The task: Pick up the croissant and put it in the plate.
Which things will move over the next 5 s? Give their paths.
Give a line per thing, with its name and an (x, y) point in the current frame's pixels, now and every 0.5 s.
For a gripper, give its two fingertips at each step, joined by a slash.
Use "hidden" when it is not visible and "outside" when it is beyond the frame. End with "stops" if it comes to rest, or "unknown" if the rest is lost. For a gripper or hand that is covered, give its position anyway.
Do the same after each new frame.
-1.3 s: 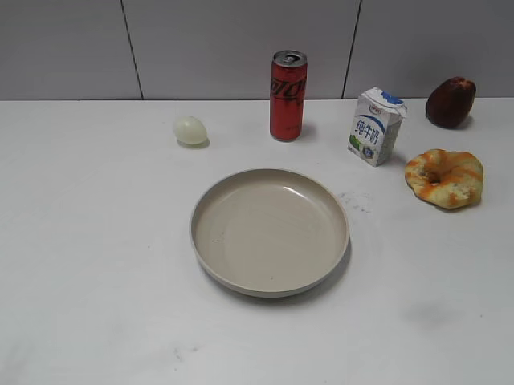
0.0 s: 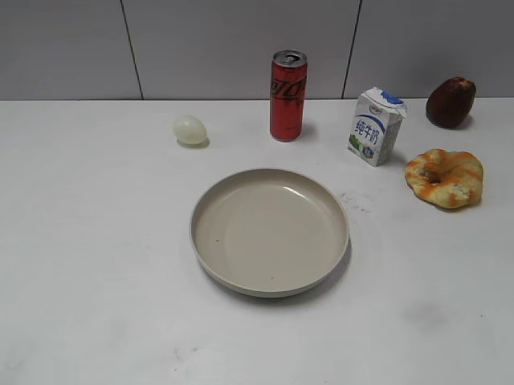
orange-striped ring croissant: (444, 178) (444, 178) (444, 178) (446, 179) (446, 179) (447, 179) (432, 163) (403, 135) (373, 107) (304, 181) (263, 233)
robot's right gripper: outside outside (487, 151)/outside (453, 179)/(494, 173) (455, 187)/(496, 180) (456, 185)/(485, 181) (466, 173)/(480, 172) (470, 140)/(485, 141) (370, 115)/(387, 111) (265, 192)/(281, 184) (265, 235)/(300, 214)

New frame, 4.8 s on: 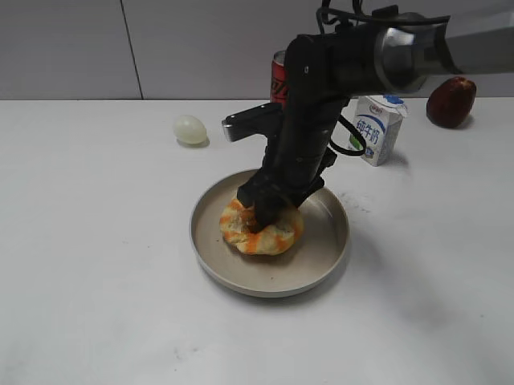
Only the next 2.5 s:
robot's right gripper: (265, 225)/(289, 212) (273, 211)/(309, 188) (352, 99)/(394, 87) (503, 86)/outside outside outside

